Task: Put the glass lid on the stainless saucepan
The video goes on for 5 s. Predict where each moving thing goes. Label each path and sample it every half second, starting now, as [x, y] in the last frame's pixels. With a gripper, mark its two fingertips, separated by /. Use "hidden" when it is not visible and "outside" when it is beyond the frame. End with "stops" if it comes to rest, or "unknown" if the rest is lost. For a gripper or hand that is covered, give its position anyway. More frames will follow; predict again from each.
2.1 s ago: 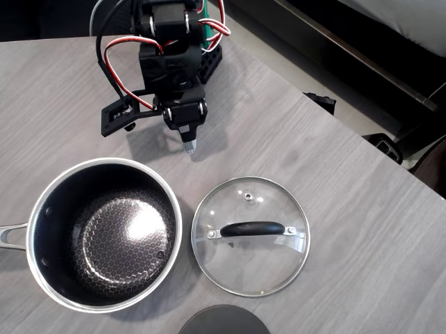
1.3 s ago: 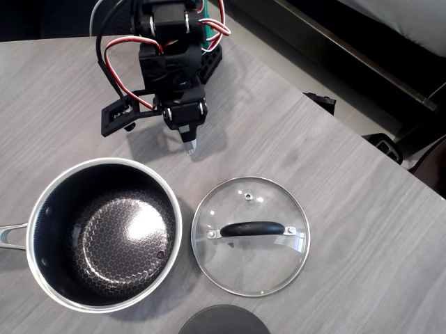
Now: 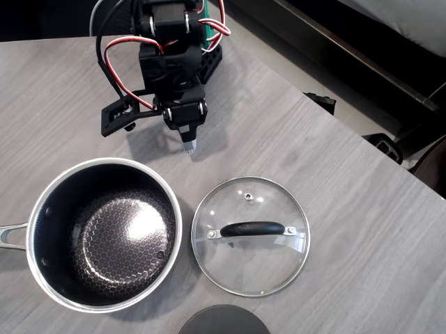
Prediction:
glass lid with black handle: [251, 237] [251, 237] [251, 237] [251, 237] [251, 237] [251, 237] [251, 237] [250, 235] [254, 227] [253, 224] [165, 234]
gripper: [190, 147]/[190, 147] [190, 147]/[190, 147] [191, 147]/[191, 147] [191, 153]/[191, 153] [235, 156]/[235, 156] [244, 194]/[246, 226] [252, 208]/[256, 242] [261, 219]/[263, 233] [261, 217]/[261, 220] [274, 202]/[275, 205] [159, 207]/[158, 211]

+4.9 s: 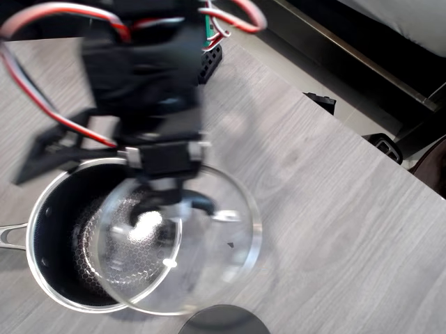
glass lid with black handle: [177, 237] [115, 223] [100, 228] [100, 232] [105, 234] stops
gripper: [179, 210]/[179, 213] [104, 208]/[103, 212] [95, 224]/[93, 228] [95, 233]/[93, 237] [99, 236]/[97, 239] [96, 227]/[91, 241] [91, 215]/[82, 235] [146, 151]/[146, 155] [194, 126]/[194, 127] [193, 140]/[193, 141] [194, 143]/[194, 143]

